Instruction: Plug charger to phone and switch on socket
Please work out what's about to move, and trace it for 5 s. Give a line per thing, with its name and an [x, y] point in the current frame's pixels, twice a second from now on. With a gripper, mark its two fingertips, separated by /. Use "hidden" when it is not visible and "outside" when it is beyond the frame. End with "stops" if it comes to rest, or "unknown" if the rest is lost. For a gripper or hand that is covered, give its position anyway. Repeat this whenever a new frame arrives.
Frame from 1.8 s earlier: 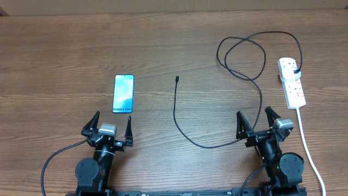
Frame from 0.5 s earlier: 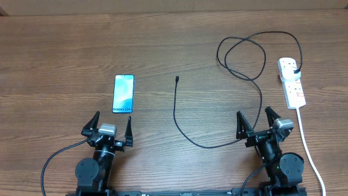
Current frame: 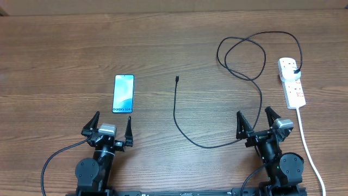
robot's left gripper: [100, 113]/[129, 117] [100, 113]/[129, 117] [100, 113]/[129, 117] [100, 113]/[129, 117] [100, 113]/[129, 117] [98, 113]/[128, 117] [97, 114]/[127, 117] [96, 113]/[126, 116] [92, 111]/[123, 113] [92, 110]/[123, 112] [89, 90]/[122, 93]

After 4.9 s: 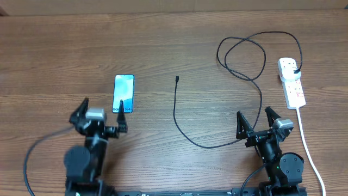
robot's left gripper: [89, 98]/[121, 101] [99, 54]/[130, 60] [112, 60]/[138, 63] [111, 79]/[137, 77] [111, 91]/[135, 88] [113, 90]/[136, 88] [116, 92]/[138, 92] [112, 88]/[136, 89] [112, 88]/[136, 89] [115, 93]/[137, 94] [117, 93]/[135, 94]

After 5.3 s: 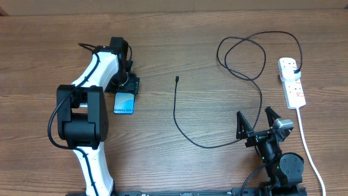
blue-screen smartphone: [125, 95] [125, 85] [130, 76] [147, 73] [153, 70] [157, 69] [161, 67] [162, 64] [166, 61] [169, 58] [170, 56]
robot's left gripper: [117, 93]/[135, 94] [116, 82]/[134, 82] [123, 72]/[141, 69] [140, 70]/[155, 60] [149, 75]/[162, 62] [155, 74]/[166, 58] [158, 75]/[165, 56] [159, 72]/[165, 53] [162, 70]/[167, 50] [166, 67]/[170, 46] [167, 66]/[171, 44]

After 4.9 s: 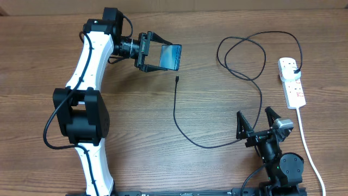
blue-screen smartphone: [170, 57] [171, 56] [171, 55] [171, 54] [171, 54] [167, 58] [154, 64] [155, 65] [167, 70] [178, 73] [186, 75]
robot's left gripper: [167, 66]/[171, 44] [168, 65]/[171, 43] [168, 63]/[171, 42] [168, 63]/[171, 42] [168, 63]/[171, 42] [164, 67]/[168, 46] [148, 72]/[155, 54] [144, 72]/[151, 55] [158, 76]/[167, 59] [171, 79]/[180, 62] [181, 81]/[190, 64]
robot's right gripper: [240, 113]/[266, 108] [240, 113]/[266, 108] [240, 113]/[266, 108] [242, 112]/[268, 108] [242, 112]/[268, 108] [236, 116]/[261, 111] [230, 104]/[253, 100] [215, 70]/[234, 71] [191, 74]/[205, 78] [190, 77]/[202, 81] [192, 76]/[201, 80]

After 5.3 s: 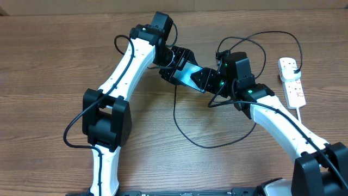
blue-screen smartphone: [191, 76] [193, 75] [193, 74] [194, 73] [200, 69] [209, 59] [210, 42] [210, 32] [209, 33] [206, 33] [196, 32]
robot's left gripper: [186, 83]/[196, 65] [189, 82]/[198, 64] [189, 82]/[198, 64] [187, 81]/[197, 62] [180, 76]/[193, 58] [181, 57]/[195, 37] [186, 42]/[196, 23] [199, 34]/[207, 21] [204, 32]/[208, 25] [205, 30]/[206, 27] [197, 25]/[198, 25]
robot's right gripper: [193, 77]/[200, 80] [194, 76]/[198, 78] [196, 75]/[196, 76] [196, 74]/[196, 74] [205, 72]/[205, 72] [212, 61]/[212, 61] [216, 37]/[216, 37] [209, 35]/[209, 35] [207, 37]/[207, 37] [208, 36]/[207, 40] [207, 32]/[207, 47]

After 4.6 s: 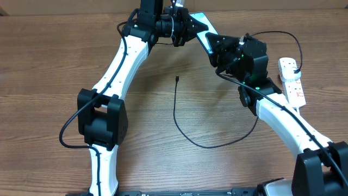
blue-screen smartphone: [206, 33] [194, 32] [138, 35] [137, 35] [136, 35] [135, 35] [135, 35] [135, 35] [135, 35] [135, 39] [141, 43]
robot's left gripper: [205, 28]/[206, 27] [190, 26]/[190, 26] [136, 30]/[137, 29] [132, 29]/[132, 28] [134, 30]/[134, 30] [134, 30]/[134, 30] [134, 30]/[135, 30] [134, 31]/[135, 30] [134, 31]/[135, 30] [135, 34]/[135, 34] [142, 38]/[142, 37]
robot's right gripper: [208, 36]/[207, 43] [206, 35]/[208, 50] [196, 61]/[209, 71] [189, 58]/[205, 64] [179, 65]/[192, 69] [178, 74]/[187, 78] [173, 80]/[183, 84] [172, 81]/[180, 85] [171, 82]/[175, 84] [173, 84]/[173, 84] [176, 83]/[176, 83]

